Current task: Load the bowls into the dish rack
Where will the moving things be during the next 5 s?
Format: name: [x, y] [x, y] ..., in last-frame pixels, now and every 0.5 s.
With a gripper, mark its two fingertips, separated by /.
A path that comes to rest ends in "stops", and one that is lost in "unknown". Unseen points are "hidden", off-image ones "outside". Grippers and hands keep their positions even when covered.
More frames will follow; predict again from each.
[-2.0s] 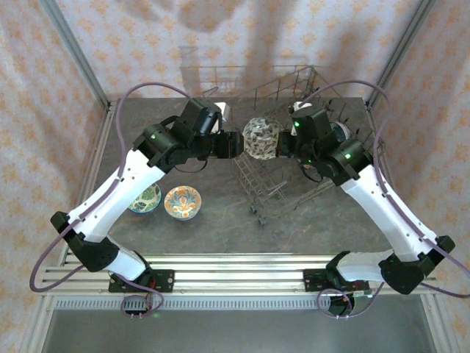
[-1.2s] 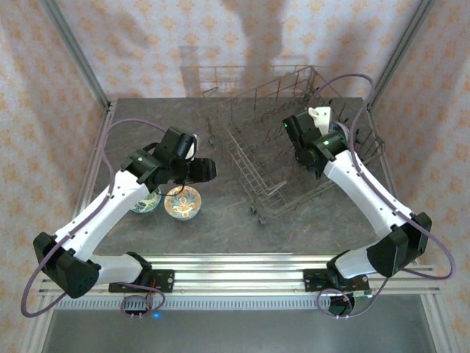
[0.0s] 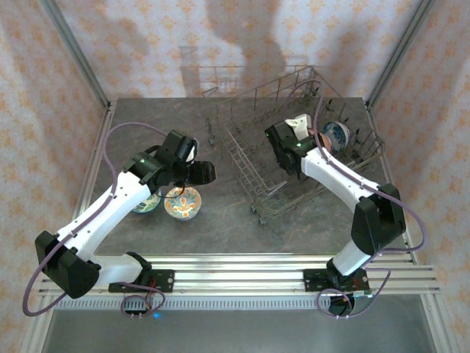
pink bowl with black leaf-patterned interior: [305, 140] [302, 143] [302, 144] [304, 145] [305, 146] [303, 148] [302, 151] [302, 150] [302, 145] stops
robot's left gripper: [197, 177]/[212, 175] [193, 178]/[208, 175] [192, 179]/[207, 176] [195, 177]/[209, 173] [195, 176]/[209, 173] [192, 174]/[206, 170] [190, 177]/[205, 174] stops
robot's right gripper: [321, 141]/[321, 141] [317, 141]/[317, 141] [323, 138]/[323, 138] [321, 140]/[321, 140] [314, 140]/[314, 140] [310, 140]/[311, 140] [306, 144]/[309, 142] [304, 149]/[306, 147] [311, 143]/[311, 143] [318, 139]/[318, 139] [317, 143]/[317, 143]

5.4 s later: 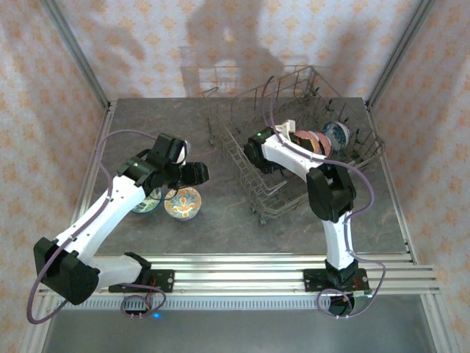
robot's left gripper: [192, 179]/[206, 176] [193, 180]/[207, 176] [193, 180]/[207, 176] [193, 180]/[207, 176] [196, 174]/[210, 170] [204, 172]/[218, 169] [204, 171]/[219, 169] [206, 172]/[221, 170] [209, 170]/[223, 168] [210, 171]/[224, 169] [212, 167]/[226, 166]

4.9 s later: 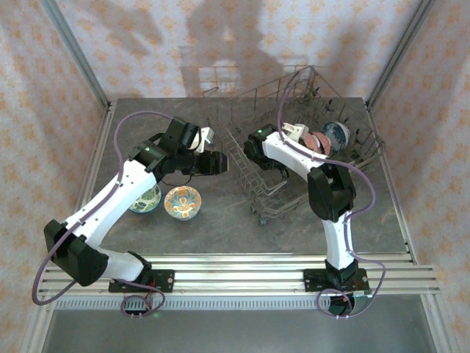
pink bowl with black leaf-patterned interior: [303, 148] [303, 148] [301, 149] [299, 151] [298, 154] [297, 156] hidden [297, 156] stops
robot's left gripper: [212, 167]/[226, 166] [212, 168]/[226, 166] [212, 168]/[226, 166] [212, 168]/[226, 167] [211, 171]/[225, 169] [207, 168]/[221, 166] [182, 169]/[198, 166] [162, 204]/[179, 198] [160, 213]/[176, 207] [166, 211]/[175, 208] [168, 208]/[175, 207]
robot's right gripper: [314, 153]/[314, 153] [314, 154]/[314, 154] [307, 152]/[312, 153] [303, 150]/[313, 151] [300, 154]/[313, 152] [296, 158]/[309, 154] [287, 155]/[306, 151] [281, 154]/[301, 151] [278, 159]/[298, 155] stops

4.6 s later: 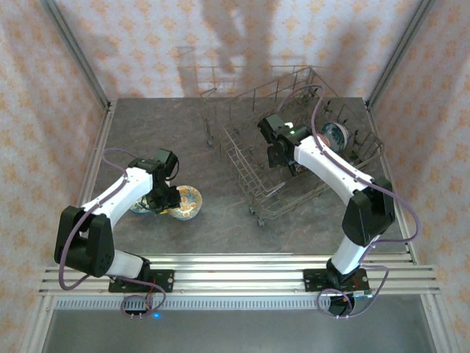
orange and blue floral bowl: [184, 202] [186, 201] [190, 201] [192, 201] [192, 199] [195, 186] [199, 164] [204, 151] [208, 148] [212, 145] [215, 144]
robot's left gripper: [167, 210]/[175, 208] [169, 207]/[176, 206] [174, 205]/[175, 204] [175, 204]/[176, 204] [177, 201]/[177, 201] [180, 196]/[180, 196] [182, 167]/[183, 167] [186, 153]/[186, 153] [189, 151]/[189, 151] [195, 149]/[195, 149] [197, 148]/[197, 148]
robot's right gripper: [279, 160]/[299, 156] [280, 160]/[300, 157] [281, 158]/[301, 156] [280, 159]/[300, 156] [282, 156]/[303, 154] [282, 149]/[303, 148] [243, 134]/[263, 131] [227, 143]/[243, 140] [231, 140]/[249, 137] [224, 145]/[239, 143] [229, 146]/[234, 145]

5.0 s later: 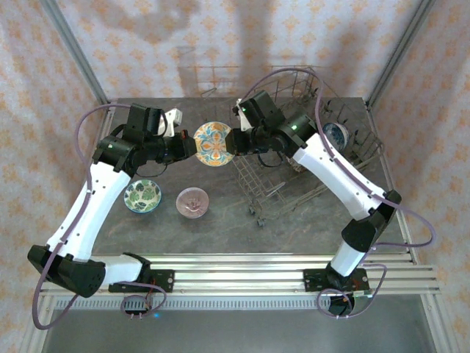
orange and blue floral bowl: [215, 144] [218, 143] [227, 137] [282, 124] [299, 131] hidden hidden hidden hidden [273, 170] [274, 170]
robot's left gripper: [197, 148]/[197, 148] [198, 149]/[201, 148] [195, 143]/[206, 138] [189, 148]/[202, 143] [189, 159]/[203, 154] [189, 162]/[202, 157] [189, 164]/[203, 158] [188, 164]/[201, 159] stops
robot's right gripper: [229, 146]/[234, 145] [235, 143]/[236, 143] [245, 137]/[245, 137] [304, 122]/[304, 122] [317, 141]/[317, 141] [308, 143]/[308, 143] [299, 148]/[299, 148] [298, 150]/[298, 150] [293, 152]/[293, 152] [289, 154]/[294, 153] [285, 156]/[292, 154]

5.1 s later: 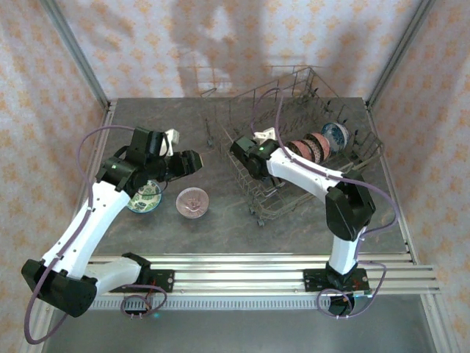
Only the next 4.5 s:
pink bowl with black leaf-patterned interior: [297, 156] [297, 156] [297, 156] [297, 156] [297, 156] [294, 158] [287, 166] [284, 170] stops
orange and blue floral bowl: [275, 170] [276, 170] [277, 169] [277, 168] [276, 168] [273, 169] [264, 173] [260, 175] stops
grey wire dish rack: [290, 143] [290, 143] [290, 143] [290, 143] [290, 144] [289, 145] [285, 151] stops
blue and white patterned bowl: [335, 138] [335, 138] [335, 138] [335, 138] [335, 138] [334, 144] [331, 160] [330, 168] stops
pink patterned bowl: [318, 146] [318, 146] [318, 146] [318, 146] hidden hidden [310, 165] [309, 171] stops
brown lattice-patterned bowl: [308, 152] [308, 152] [308, 152] hidden hidden [305, 157] [300, 167] [298, 171] stops
robot's left gripper: [187, 168]/[201, 163] [195, 172]/[209, 167] [216, 167]/[232, 162] [242, 162]/[259, 159] [252, 166]/[256, 165] [245, 164]/[246, 164] [225, 162]/[226, 162] [201, 150]/[216, 148] [175, 194]/[191, 188] [174, 208]/[190, 202]
robot's right gripper: [283, 157]/[290, 154] [277, 161]/[290, 155] [276, 158]/[294, 152] [294, 144]/[315, 141] [307, 152]/[328, 150] [314, 148]/[335, 149] [313, 149]/[334, 150] [313, 151]/[335, 152] [308, 151]/[330, 152] [307, 151]/[329, 153]

